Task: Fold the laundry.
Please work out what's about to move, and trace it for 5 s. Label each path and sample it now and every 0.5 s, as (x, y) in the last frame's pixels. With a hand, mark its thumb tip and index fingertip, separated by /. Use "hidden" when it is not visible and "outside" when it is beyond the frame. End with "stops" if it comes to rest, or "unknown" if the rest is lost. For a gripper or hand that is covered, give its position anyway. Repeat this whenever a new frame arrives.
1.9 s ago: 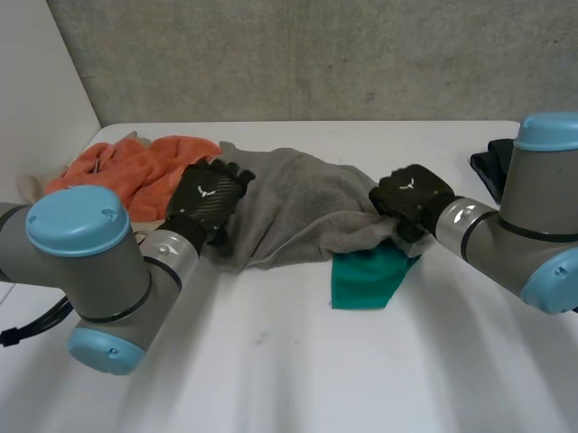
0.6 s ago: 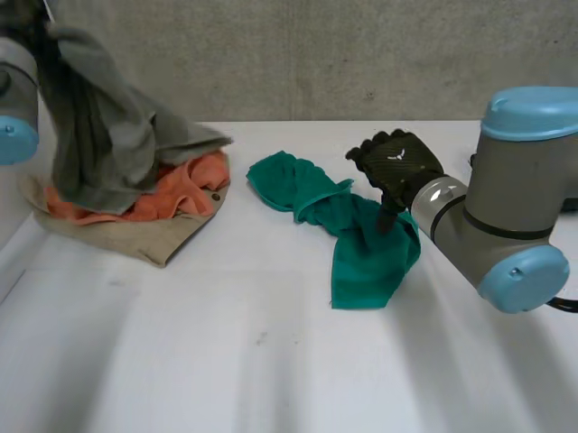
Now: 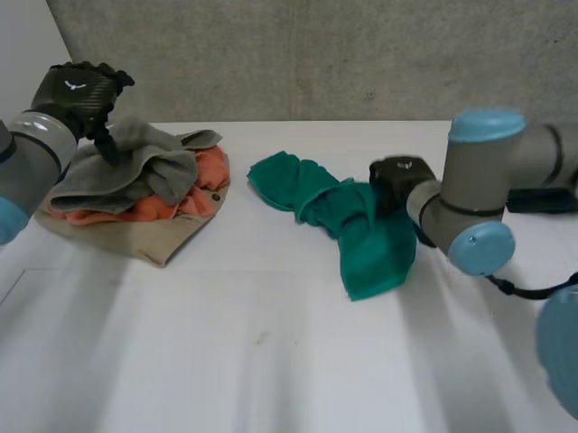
gray towel: (131, 167) (131, 162) (97, 160) (63, 158) (53, 156) (50, 153) (48, 156) stops
green towel: (345, 219) (373, 219) (375, 228) (376, 237) (375, 242) (374, 245) (368, 229) (358, 235) (347, 259) (345, 260) (345, 243)
orange towel: (144, 185) (140, 184) (128, 179) (115, 174) (106, 176) (98, 179) (101, 181) stops
khaki shorts: (134, 206) (134, 206) (134, 206) (134, 206) (130, 201) (126, 195) (131, 200) stops
left robot hand: (114, 161)/(132, 82) (179, 206)/(197, 173) (160, 222)/(188, 175) (141, 238)/(180, 177) (120, 226)/(147, 175) (99, 206)/(109, 171) (218, 242)/(228, 200) (275, 270)/(288, 231) (239, 266)/(258, 222) (224, 244)/(252, 174) (247, 234)/(287, 170)
right robot hand: (383, 215)/(374, 189) (391, 184)/(367, 152) (397, 195)/(373, 162) (403, 207)/(379, 173) (403, 212)/(378, 179) (402, 216)/(375, 183) (388, 200)/(356, 162) (376, 210)/(338, 167) (394, 245)/(360, 187) (415, 257)/(397, 206) (396, 239)/(384, 217)

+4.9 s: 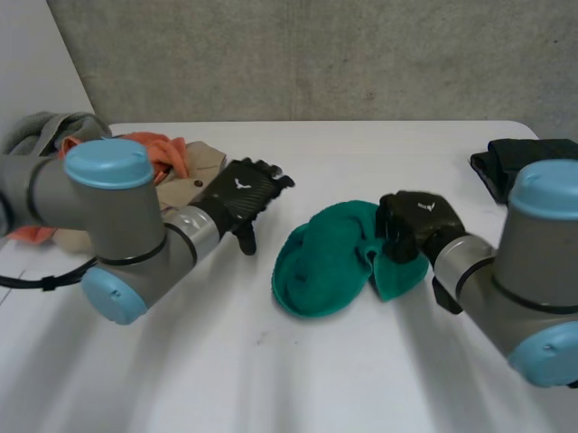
green towel: (346, 256) (336, 148) (322, 142) (307, 219) (307, 227) (317, 239) (328, 252) (338, 236) (335, 141) (329, 132) (335, 200)
left robot hand: (249, 251)/(292, 183) (231, 108)/(250, 73) (221, 126)/(226, 105) (224, 256)/(241, 227) (227, 242)/(271, 204) (192, 267)/(233, 230) (156, 292)/(195, 255) (159, 226)/(185, 196) (165, 100)/(175, 79) (165, 134)/(172, 117) (176, 206)/(184, 190)
right robot hand: (392, 257)/(379, 235) (429, 106)/(420, 86) (442, 113)/(430, 94) (431, 243)/(414, 221) (440, 249)/(419, 225) (472, 263)/(447, 240) (505, 276)/(475, 254) (505, 230)/(477, 209) (491, 119)/(471, 94) (477, 156)/(458, 117) (463, 259)/(444, 218)

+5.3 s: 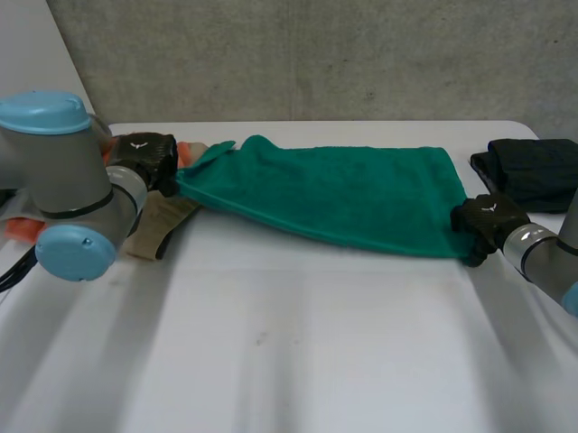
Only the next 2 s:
green towel: (336, 195) (342, 217) (348, 239) (346, 242) (344, 244)
left robot hand: (169, 192)/(175, 177) (168, 185)/(177, 170) (166, 179)/(180, 162) (157, 234)/(172, 213) (147, 289)/(164, 263)
right robot hand: (471, 262)/(455, 228) (499, 234)/(480, 207) (527, 206)/(505, 185) (546, 241)/(523, 218) (565, 276)/(542, 251)

